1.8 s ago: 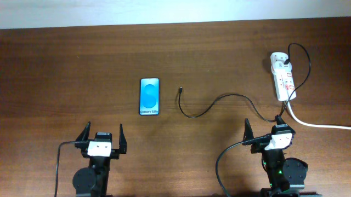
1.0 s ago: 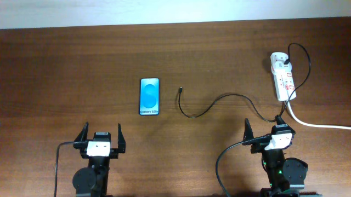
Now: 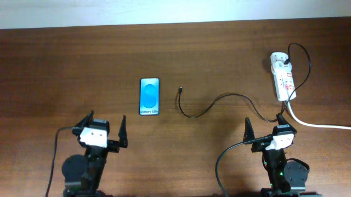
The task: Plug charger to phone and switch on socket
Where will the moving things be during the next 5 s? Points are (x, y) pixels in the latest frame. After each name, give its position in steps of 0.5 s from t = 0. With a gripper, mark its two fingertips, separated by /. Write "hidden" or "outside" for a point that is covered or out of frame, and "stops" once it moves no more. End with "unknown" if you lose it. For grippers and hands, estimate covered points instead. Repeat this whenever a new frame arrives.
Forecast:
robot's left gripper: (92, 114)/(123, 118) (97, 99)/(126, 105) (100, 96)/(128, 100) (100, 96)/(128, 101) (105, 85)/(132, 88) (113, 71)/(140, 73) (121, 72)/(145, 72) (139, 83)/(164, 84) (137, 90)/(161, 90) (135, 94)/(159, 93) (139, 96)/(162, 96)
robot's right gripper: (247, 118)/(277, 114) (248, 117)/(277, 113) (250, 108)/(282, 101) (243, 98)/(272, 89) (240, 100)/(267, 91) (238, 91)/(263, 85) (237, 94)/(262, 89) (236, 97)/(261, 92) (236, 99)/(260, 94) (236, 99)/(260, 94) (234, 99)/(258, 96)

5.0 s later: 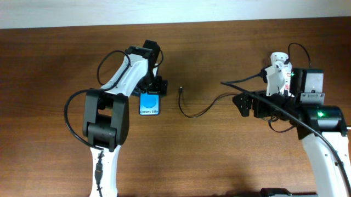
blue-screen smartphone: (149, 96) (149, 96) (149, 96) (149, 96) (149, 96) (149, 93) (151, 87) (154, 86) (161, 85) (175, 78) (177, 77)
robot's left gripper: (139, 96)/(162, 96) (139, 96)/(162, 96) (139, 96)/(162, 96) (139, 96)/(162, 96) (141, 96)/(159, 96) (140, 95)/(159, 95) (140, 84)/(159, 83) (144, 80)/(163, 75) (153, 94)/(168, 79) (175, 84)/(183, 63) (173, 85)/(182, 65)

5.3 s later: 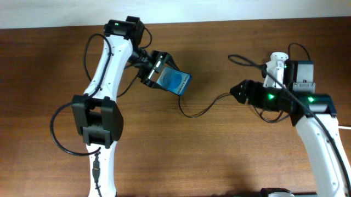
blue-screen smartphone: (173, 80) (179, 84) (183, 86) (186, 87) (189, 88) (192, 89) (193, 89) (195, 88) (204, 83) (213, 78) (214, 71)
robot's left gripper: (168, 89)/(178, 70) (175, 94)/(184, 76) (177, 93)/(186, 76) (185, 95)/(195, 78) (190, 97)/(200, 79) (190, 97)/(201, 80) (190, 97)/(201, 79) (190, 97)/(200, 79) (189, 99)/(202, 76) (180, 90)/(195, 67) (195, 68)/(202, 53)
robot's right gripper: (231, 91)/(248, 96) (205, 80)/(216, 85) (193, 84)/(205, 92) (192, 86)/(203, 93) (194, 87)/(202, 92) (196, 88)/(200, 91) (198, 89)/(199, 90) (199, 89)/(199, 90) (199, 88)/(199, 89) (218, 80)/(218, 80) (233, 70)/(233, 70)

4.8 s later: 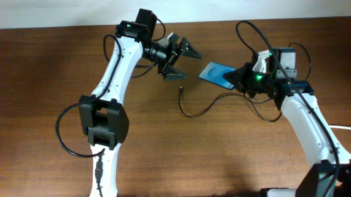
blue-screen smartphone: (218, 76) (208, 64) (197, 52) (188, 42) (190, 37) (191, 32) (193, 28) (195, 27) (194, 25) (181, 22) (160, 33)
robot's left gripper: (187, 75)/(201, 56) (189, 70)/(192, 55) (181, 62)/(181, 50) (181, 53)/(182, 43) (181, 39)/(185, 27) (186, 25)/(190, 10) (196, 20)/(197, 13) (198, 19)/(199, 15) (199, 17)/(199, 17) (181, 13)/(181, 12) (157, 23)/(158, 23)
robot's right gripper: (225, 76)/(225, 76) (244, 64)/(244, 64) (214, 51)/(214, 51) (191, 46)/(191, 46) (192, 42)/(192, 42) (192, 34)/(192, 35) (194, 32)/(194, 33) (196, 31)/(196, 31) (197, 29)/(196, 32) (196, 20)/(194, 45) (197, 55)/(211, 71)

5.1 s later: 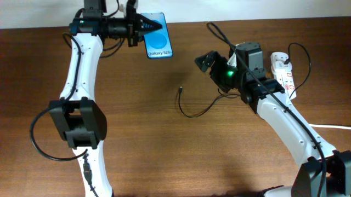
blue-screen smartphone: (156, 36) (155, 65) (162, 66) (166, 65) (162, 63) (148, 56) (147, 57) (145, 57) (145, 57) (145, 57) (148, 53)
robot's left gripper: (161, 28)/(161, 28) (162, 57)/(162, 56) (170, 58)/(170, 58) (169, 63)/(169, 63) (164, 62)/(164, 62) (150, 50)/(150, 50) (149, 51)/(149, 50) (148, 52)/(148, 51) (148, 52)/(148, 51) (148, 52)/(148, 51) (153, 45)/(153, 44)
robot's right gripper: (196, 61)/(212, 75) (203, 77)/(222, 89) (204, 78)/(223, 91) (204, 78)/(223, 91) (205, 79)/(222, 90) (189, 84)/(198, 88) (180, 91)/(187, 95) (174, 92)/(181, 95) (174, 93)/(178, 95) (181, 93)/(181, 93) (196, 78)/(196, 78)

